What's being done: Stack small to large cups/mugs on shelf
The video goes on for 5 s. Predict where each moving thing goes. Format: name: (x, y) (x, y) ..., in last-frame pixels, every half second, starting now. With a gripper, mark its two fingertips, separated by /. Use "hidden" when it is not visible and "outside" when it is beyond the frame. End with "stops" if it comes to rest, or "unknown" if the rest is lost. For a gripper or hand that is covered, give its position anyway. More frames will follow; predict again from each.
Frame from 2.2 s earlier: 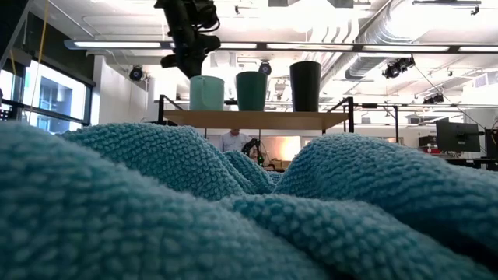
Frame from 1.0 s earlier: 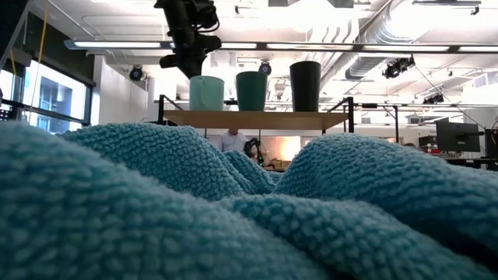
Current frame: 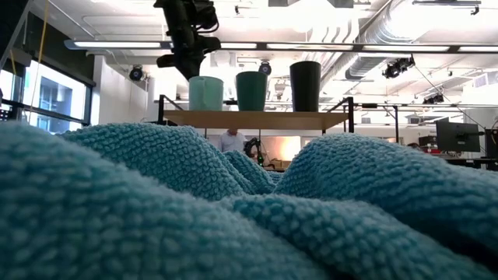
robot's left gripper: (196, 88)/(196, 88) (192, 89)/(200, 87) (192, 89)/(201, 86) (200, 68)/(209, 64) (196, 21)/(203, 15) outside outside outside outside outside outside

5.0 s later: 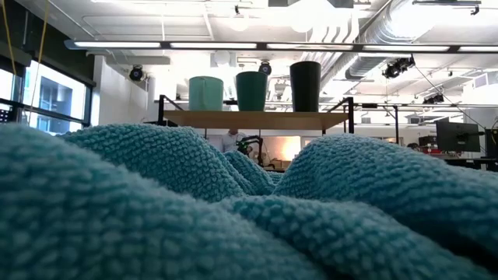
robot's left gripper: outside outside outside outside outside outside outside outside outside outside (133, 32)/(133, 20)
robot's right gripper: outside outside outside outside outside (410, 36)/(405, 41) (394, 57)/(391, 61) (393, 71)/(390, 74) (390, 72)/(387, 76) stops

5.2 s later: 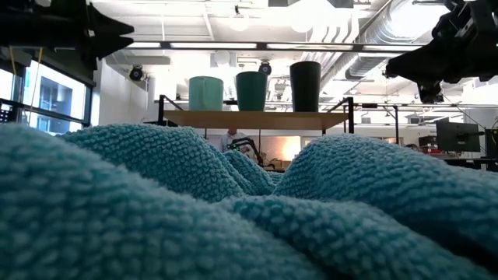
robot's left gripper: (134, 40)/(135, 30) (136, 68)/(139, 61) (137, 80)/(140, 74) (128, 87)/(135, 81) (134, 85)/(135, 77) (142, 78)/(141, 69) (140, 66)/(136, 56) (131, 54)/(118, 44) (121, 51)/(104, 42) (122, 49)/(106, 43) (125, 57)/(112, 52)
robot's right gripper: (385, 78)/(384, 81) (383, 81)/(382, 84) (383, 83)/(382, 86) (384, 83)/(383, 87) (385, 85)/(384, 89) (384, 86)/(383, 89) (385, 88)/(384, 91) stops

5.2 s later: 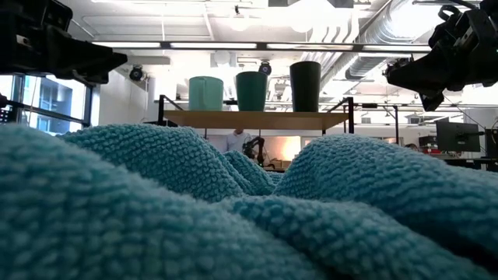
robot's right gripper: (386, 91)/(385, 94) (386, 87)/(384, 90) (396, 76)/(392, 79) (401, 85)/(397, 88) stops

